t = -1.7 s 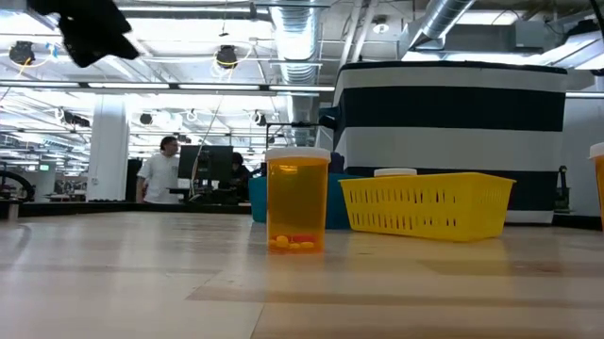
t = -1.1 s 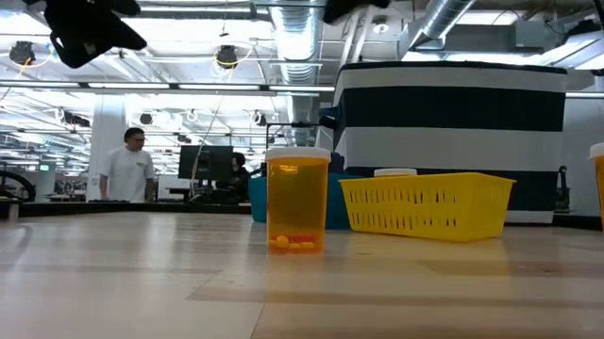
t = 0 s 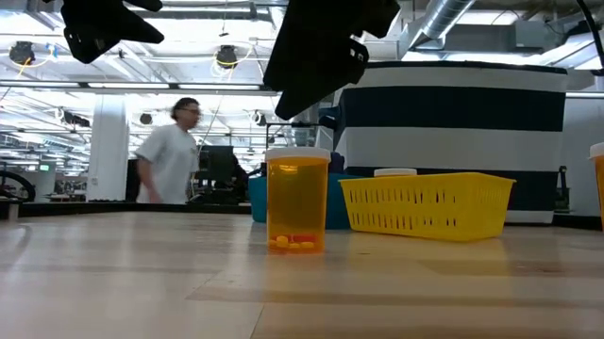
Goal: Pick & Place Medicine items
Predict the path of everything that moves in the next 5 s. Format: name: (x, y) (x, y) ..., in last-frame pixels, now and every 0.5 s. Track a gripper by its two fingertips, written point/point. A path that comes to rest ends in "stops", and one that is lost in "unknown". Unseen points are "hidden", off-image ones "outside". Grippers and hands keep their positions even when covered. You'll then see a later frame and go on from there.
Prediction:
orange pill bottle with white cap: (297, 200) (297, 200) (297, 200) (300, 201) (300, 201) (300, 200) (301, 200) (329, 177) (373, 137) (438, 120) (447, 139)
robot's right gripper: (260, 112)/(274, 134) (284, 146)/(291, 157) (272, 161)/(281, 170) (284, 195)/(290, 196) (282, 194)/(288, 195) (282, 194)/(288, 195) (283, 194)/(291, 196) (297, 177)/(304, 180) (358, 145)/(359, 150) (421, 103)/(429, 107) (431, 166)/(446, 168)

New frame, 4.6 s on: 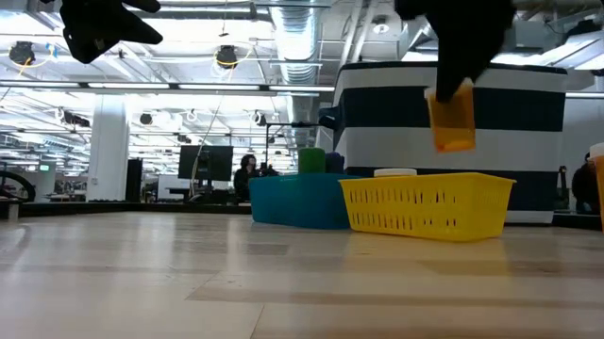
orange pill bottle with white cap: (451, 117) (445, 144) (440, 172) (434, 200) stops
robot's left gripper: (163, 40)/(160, 13) (164, 39)/(162, 11) (171, 44)/(172, 18) (172, 43)/(172, 17) (172, 42)/(173, 16) (183, 17)/outside (185, 13)/outside (187, 9)/outside stops
robot's right gripper: (429, 117)/(439, 120) (427, 173)/(442, 175) (412, 184)/(428, 186) (404, 170)/(420, 174) (388, 79)/(403, 103) outside outside outside/(602, 138) outside/(577, 144) outside/(586, 180) outside/(594, 190)

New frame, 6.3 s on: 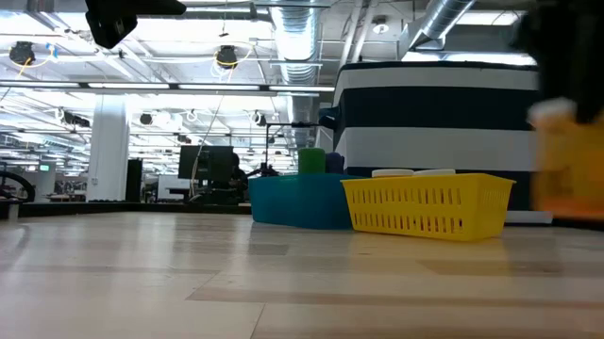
orange pill bottle with white cap: (572, 159) (476, 134) (453, 141) (464, 175) (457, 179) (455, 213) stops
robot's left gripper: (186, 10)/outside (186, 10)/outside (186, 11)/outside (189, 18)/outside (191, 20)/outside (191, 20)/outside (160, 34)/(158, 11) (190, 43)/(187, 26) (161, 83)/(155, 70) (156, 93)/(149, 82) (159, 98)/(153, 85)
robot's right gripper: (561, 153)/(536, 154) (428, 100)/(432, 107) (448, 138)/(449, 140) (448, 169)/(451, 169) (440, 169)/(443, 169) (440, 158)/(445, 161) (451, 89)/(463, 102) (463, 27)/(477, 56) (455, 10)/(471, 43) (447, 10)/(465, 42) (430, 11)/(450, 43)

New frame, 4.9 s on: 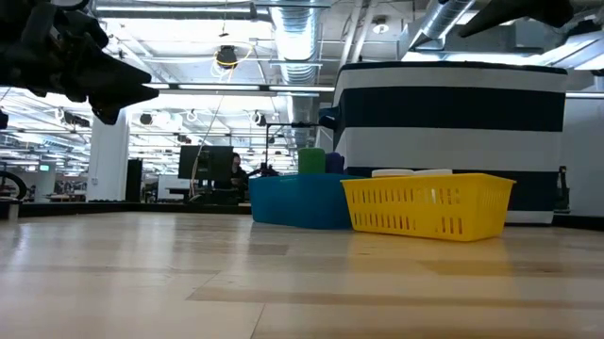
robot's left gripper: (159, 97)/(152, 84) (161, 104)/(155, 92) (162, 115)/(156, 103) stops
robot's right gripper: (433, 17)/(453, 47) (415, 1)/(432, 37) outside/(413, 15) (497, 26)/(453, 61) (491, 98)/(457, 115) (468, 114)/(448, 126) (467, 111)/(452, 124) (481, 100)/(465, 117) (486, 77)/(469, 102) stops

